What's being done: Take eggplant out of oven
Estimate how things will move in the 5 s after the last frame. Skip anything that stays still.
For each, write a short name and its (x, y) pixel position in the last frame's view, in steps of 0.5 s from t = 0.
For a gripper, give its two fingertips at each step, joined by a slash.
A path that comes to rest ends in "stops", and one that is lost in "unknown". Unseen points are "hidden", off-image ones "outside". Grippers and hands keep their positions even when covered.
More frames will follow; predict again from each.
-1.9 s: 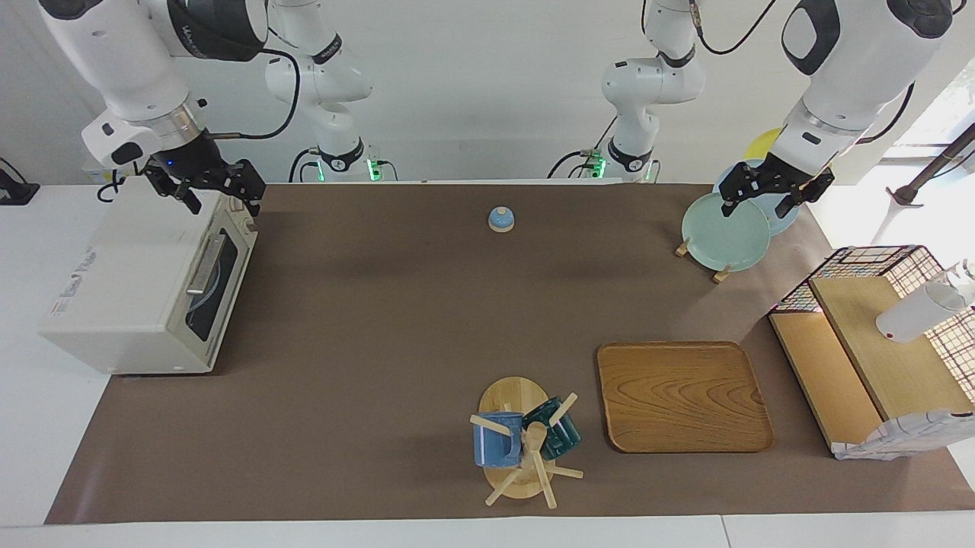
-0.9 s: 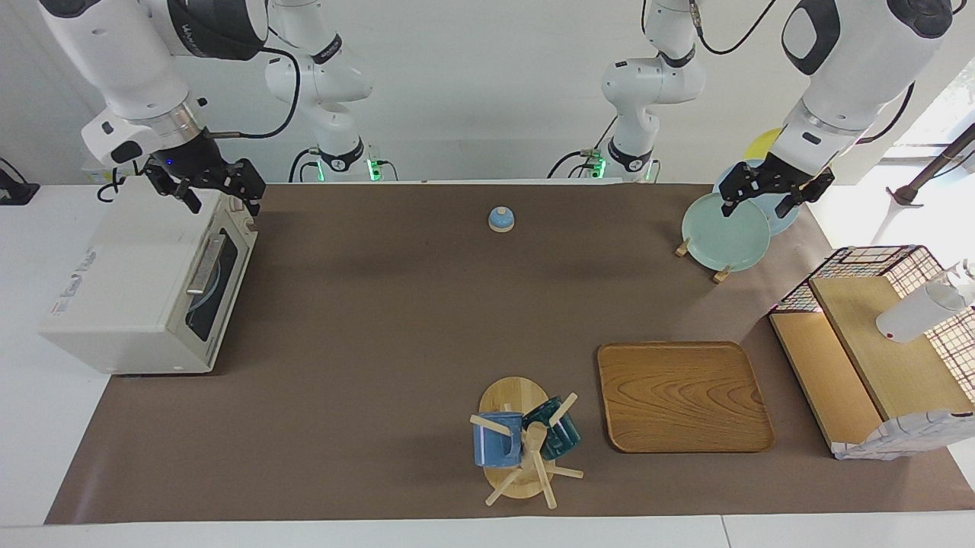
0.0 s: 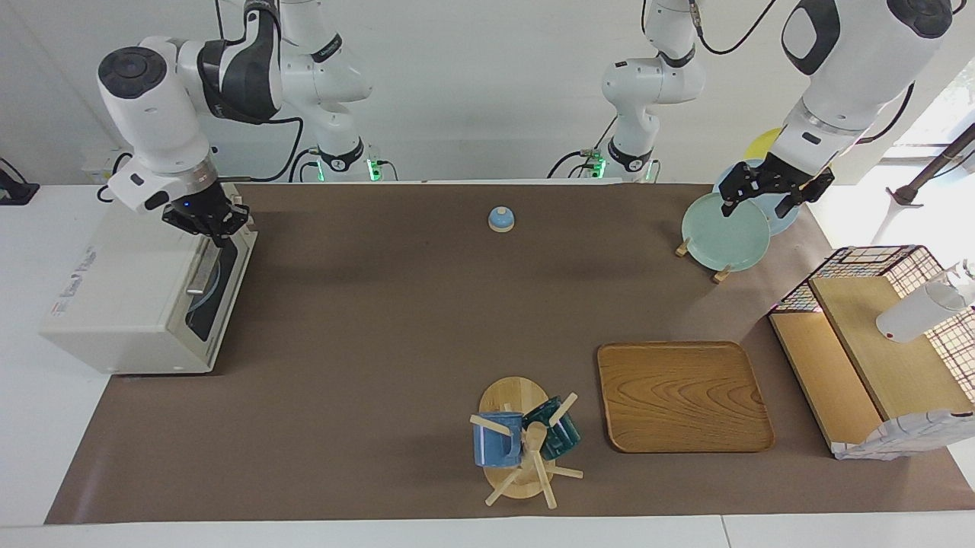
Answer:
oven door: (216, 283) (216, 283) (218, 283) (236, 289) (254, 299) (262, 304) stops
light blue plate: (197, 280) (197, 280) (197, 280) (197, 280) (200, 280) (204, 282) (213, 283) (218, 284) (224, 285) (228, 288) (237, 294)
dark purple eggplant: hidden hidden hidden (186, 279) (196, 279) (205, 280) (219, 283) (218, 284) (220, 283) (225, 286) (232, 295)
robot's right gripper: (220, 243)/(221, 243) (208, 255)/(209, 255) (206, 263)/(206, 263) (253, 279)/(253, 279) (290, 307)/(291, 307) (302, 316)/(302, 316) (311, 316)/(311, 316) (274, 280)/(297, 277) (264, 287)/(286, 283) (263, 286)/(284, 283) (272, 283)/(274, 282)

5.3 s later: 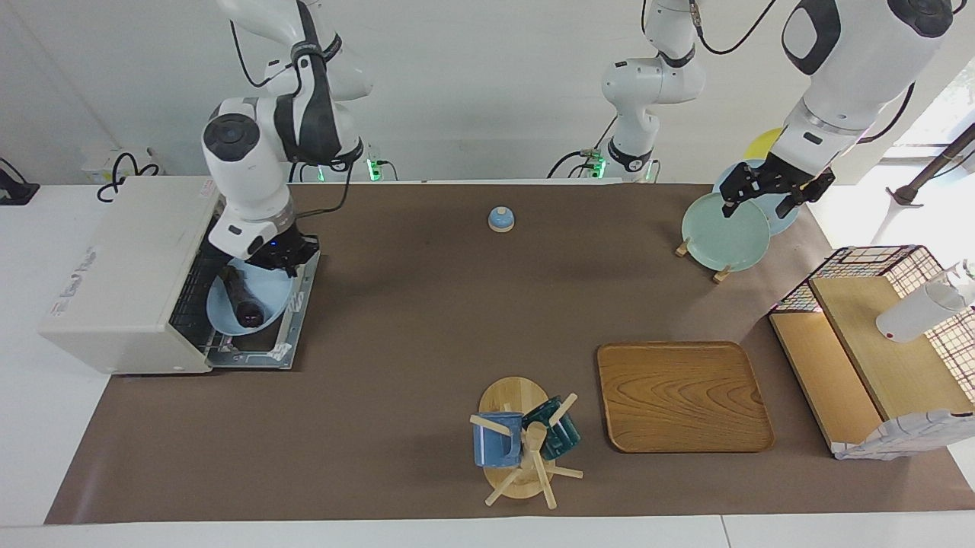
oven door: (265, 307) (265, 307) (265, 307) (265, 307) (265, 307) (265, 307) (265, 307) (265, 307) (262, 304) (237, 291) (220, 284)
light blue plate: (250, 295) (401, 274) (477, 300) (495, 302) (507, 300) stops
dark purple eggplant: (241, 298) (374, 289) (462, 309) (481, 308) (500, 300) (497, 301) (497, 301) (497, 301) (497, 301) (500, 302) (533, 309)
robot's left gripper: (730, 214)/(780, 214) (729, 214)/(779, 214) (731, 217)/(781, 216) (731, 218)/(782, 217) (732, 219)/(783, 218) (703, 229)/(754, 230) (575, 274)/(621, 274) (485, 307)/(527, 307) (480, 310)/(518, 311) (488, 314)/(513, 314) (509, 318)/(527, 318)
robot's right gripper: (288, 275)/(289, 275) (448, 259)/(449, 259) (516, 291)/(517, 291) (541, 292)/(542, 292) (522, 287)/(540, 286) (386, 296)/(386, 296) (326, 306)/(326, 306) (314, 306)/(314, 306) (309, 305)/(309, 305) (256, 280)/(256, 280) (212, 263)/(213, 263)

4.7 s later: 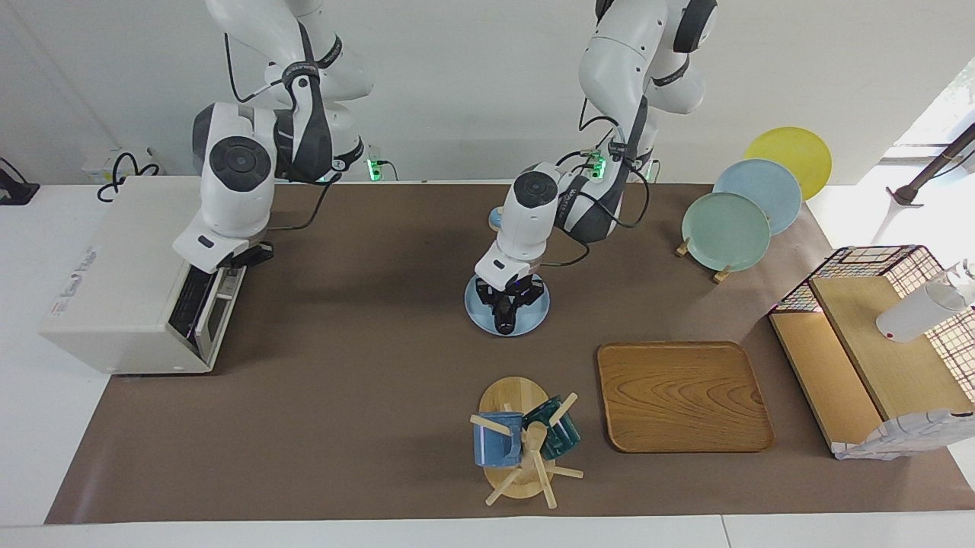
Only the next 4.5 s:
dark purple eggplant: (501, 303) (548, 311) (660, 344) (690, 390) stops
robot's left gripper: (494, 315)/(511, 316) (533, 322)/(551, 320) (655, 354)/(674, 352) (688, 401)/(707, 399) (687, 405)/(706, 403) (691, 390)/(735, 386) (756, 305)/(805, 298) (759, 207)/(809, 201) (737, 206)/(784, 200) (740, 198)/(789, 192)
robot's right gripper: (231, 271)/(232, 271) (200, 256)/(201, 256) (211, 221)/(223, 220) (203, 216)/(257, 210) (219, 215)/(274, 209) (213, 214)/(268, 209) (207, 214)/(262, 209) stops

